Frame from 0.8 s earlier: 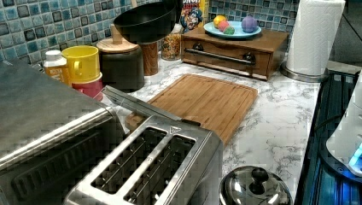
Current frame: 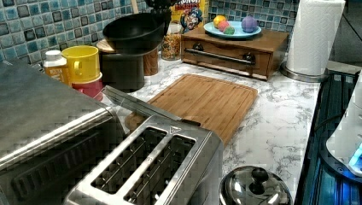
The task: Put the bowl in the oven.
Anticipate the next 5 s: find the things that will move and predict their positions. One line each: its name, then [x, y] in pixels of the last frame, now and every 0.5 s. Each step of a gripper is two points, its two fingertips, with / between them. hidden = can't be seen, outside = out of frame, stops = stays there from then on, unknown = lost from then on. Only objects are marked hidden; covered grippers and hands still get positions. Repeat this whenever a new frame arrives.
black bowl: [134, 34] [127, 65] [120, 95] [101, 102] [89, 105] hidden hidden hidden hidden hidden hidden
black robot gripper: [162, 31]/[166, 33] [154, 64]/[158, 65] [145, 96]/[150, 98] [125, 104]/[129, 106] [102, 112]/[106, 114] [83, 112]/[87, 114] [81, 113]/[85, 114] [86, 122]/[94, 125] [70, 115]/[98, 125] [68, 80]/[90, 90] [66, 41]/[87, 50]

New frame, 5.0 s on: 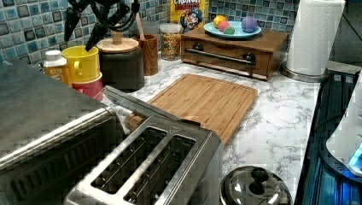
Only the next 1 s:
black robot gripper: [66, 41]/[87, 50] [71, 53]/[93, 61] [77, 65]/[100, 72]

